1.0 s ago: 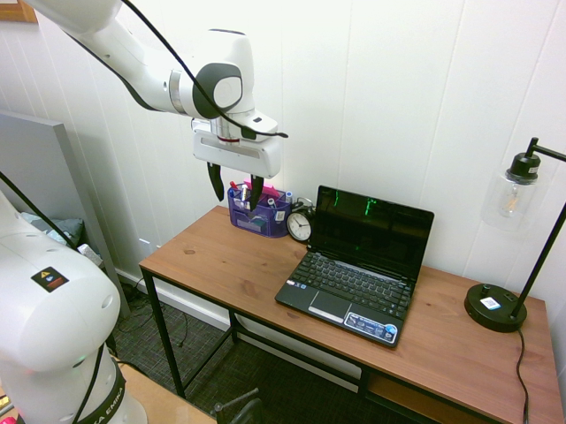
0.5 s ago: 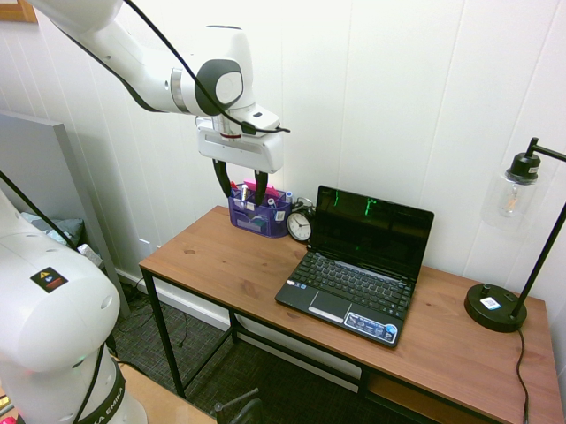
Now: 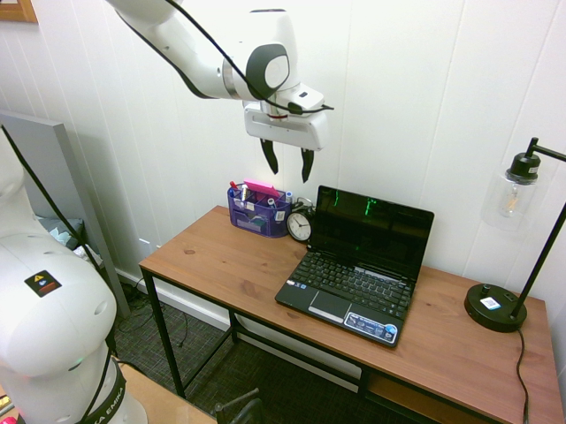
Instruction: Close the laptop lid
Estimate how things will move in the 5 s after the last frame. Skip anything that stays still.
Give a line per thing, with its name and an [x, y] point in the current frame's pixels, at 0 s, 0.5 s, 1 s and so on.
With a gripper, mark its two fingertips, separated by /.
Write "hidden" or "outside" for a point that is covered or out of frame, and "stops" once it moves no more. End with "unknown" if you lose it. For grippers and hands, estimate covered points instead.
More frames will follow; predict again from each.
black laptop: [356, 264] [356, 264] [356, 264] [356, 264] [356, 264] [356, 264] [356, 265] [355, 268] [351, 276] [347, 292] [346, 296]
gripper: [306, 179]/[279, 171] [341, 164]/[314, 157] [363, 174]/[337, 166] [379, 189]/[353, 180] [383, 200]/[357, 189] [381, 207]/[362, 199] [379, 211]/[370, 207] [378, 227]/[377, 226] [374, 242]/[374, 242] [366, 275]/[366, 275] [357, 302]/[357, 302]

